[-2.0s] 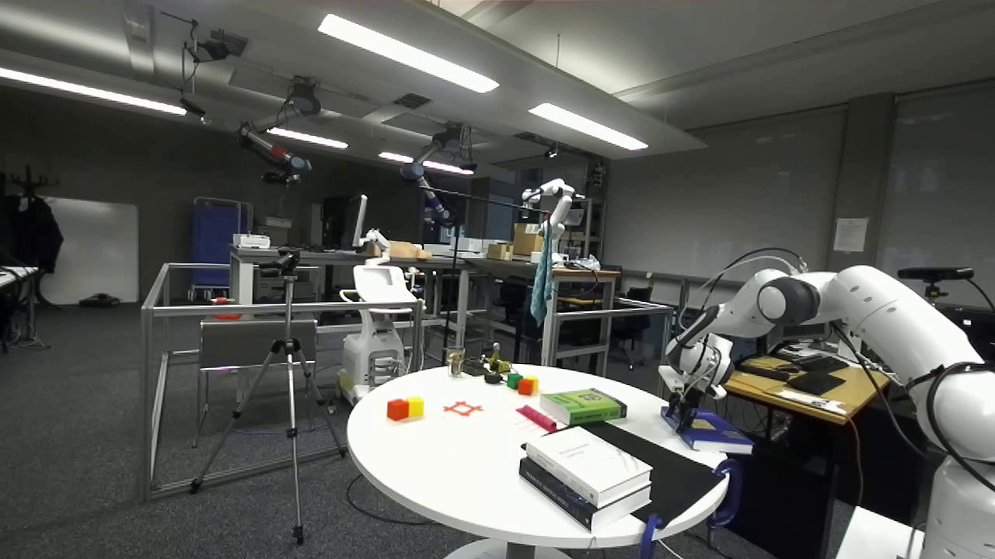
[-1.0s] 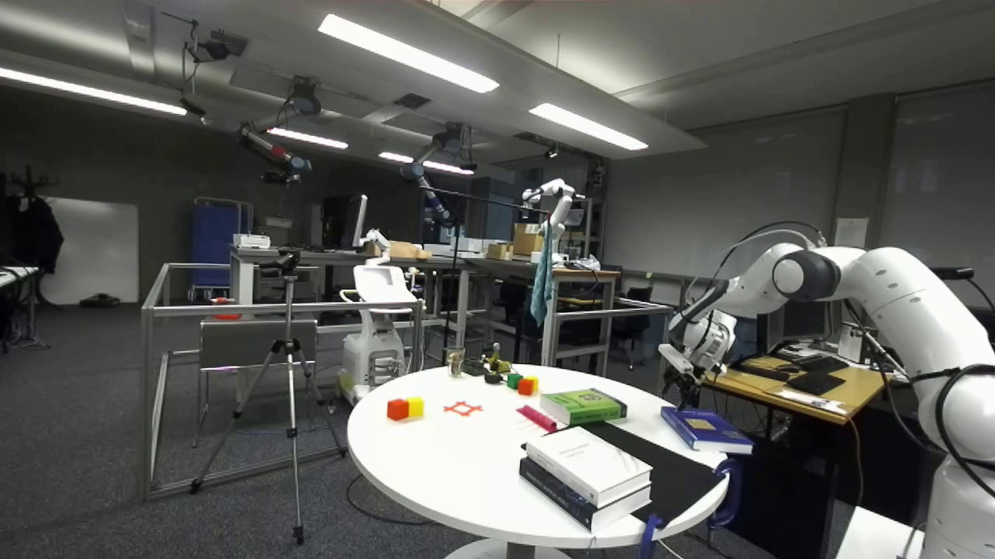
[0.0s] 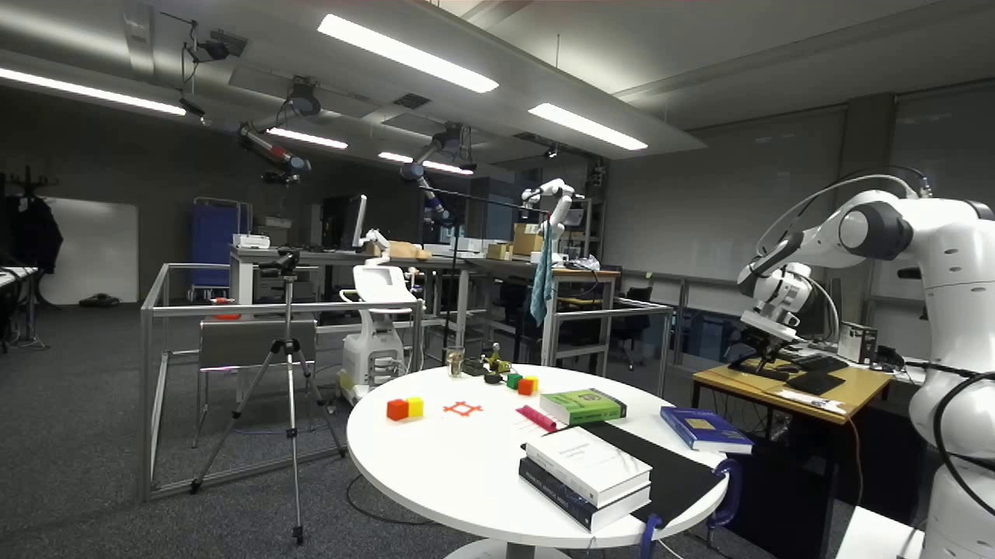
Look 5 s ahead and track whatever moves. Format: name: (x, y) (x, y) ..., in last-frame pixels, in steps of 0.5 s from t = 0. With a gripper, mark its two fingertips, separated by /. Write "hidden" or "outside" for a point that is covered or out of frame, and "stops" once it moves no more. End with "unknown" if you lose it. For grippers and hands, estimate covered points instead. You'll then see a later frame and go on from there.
gripper: (757, 370)/(728, 357) (793, 378)/(764, 366) (809, 392)/(780, 379) (807, 391)/(779, 379) (807, 391)/(779, 379) (807, 391)/(779, 379) (802, 394)/(772, 380) (779, 396)/(750, 381) (774, 404)/(747, 389) (768, 403)/(744, 386) (766, 402)/(742, 385)

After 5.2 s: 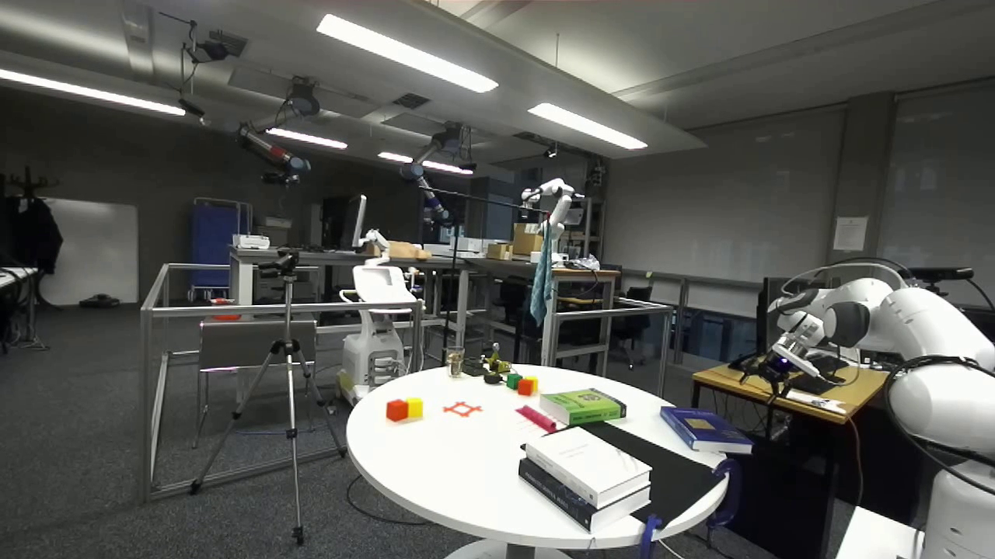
gripper: (767, 403)/(743, 386) (785, 424)/(758, 408) (788, 433)/(762, 416) (781, 442)/(759, 422) (773, 443)/(757, 422) (764, 438)/(750, 414) (766, 439)/(751, 416) (763, 443)/(749, 420) (760, 442)/(746, 418) (758, 446)/(745, 422) (754, 448)/(744, 422)

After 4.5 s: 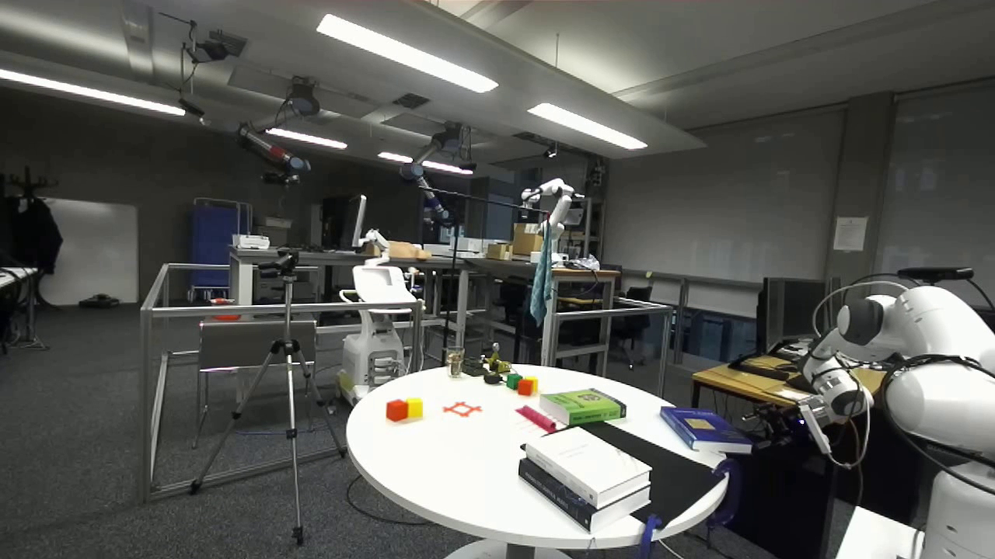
gripper: (758, 447)/(745, 422) (754, 448)/(744, 422) (752, 449)/(745, 423) (748, 449)/(743, 423) (745, 452)/(741, 425) (742, 455)/(738, 428) (740, 456)/(737, 429) (738, 452)/(736, 425) (733, 446)/(733, 434) stops

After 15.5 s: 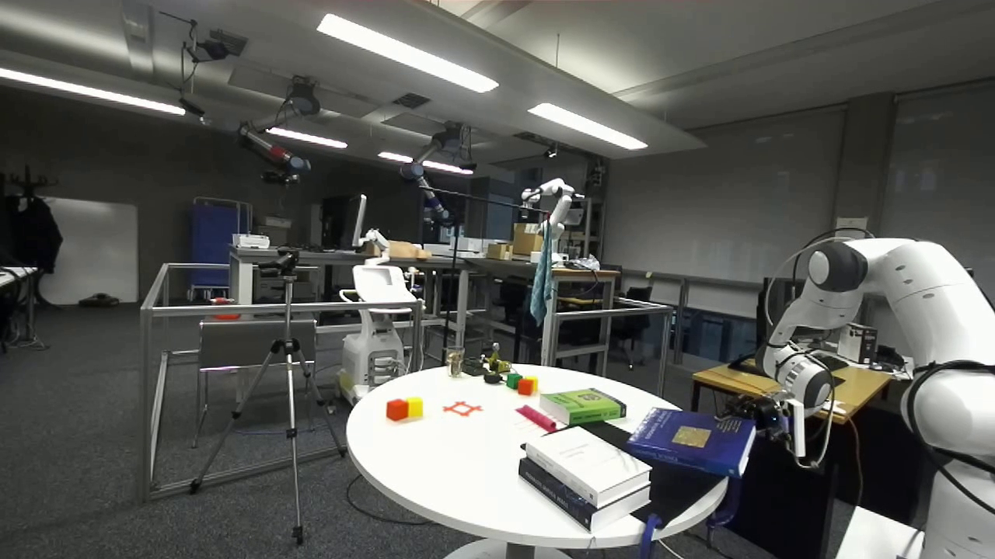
blue hardcover book: (693, 443) (681, 426) (668, 409) (655, 398) (645, 405) (634, 413) (625, 421) (620, 428) (615, 435) (608, 437) (600, 437)
gripper: (719, 437)/(718, 422) (709, 429)/(709, 415) (698, 405)/(700, 391) (679, 397)/(682, 382) (670, 406)/(673, 391) (662, 420)/(664, 405) (651, 417)/(653, 402) (645, 424)/(647, 409) (642, 435)/(643, 419) (636, 439)/(638, 425) (628, 439)/(630, 425)

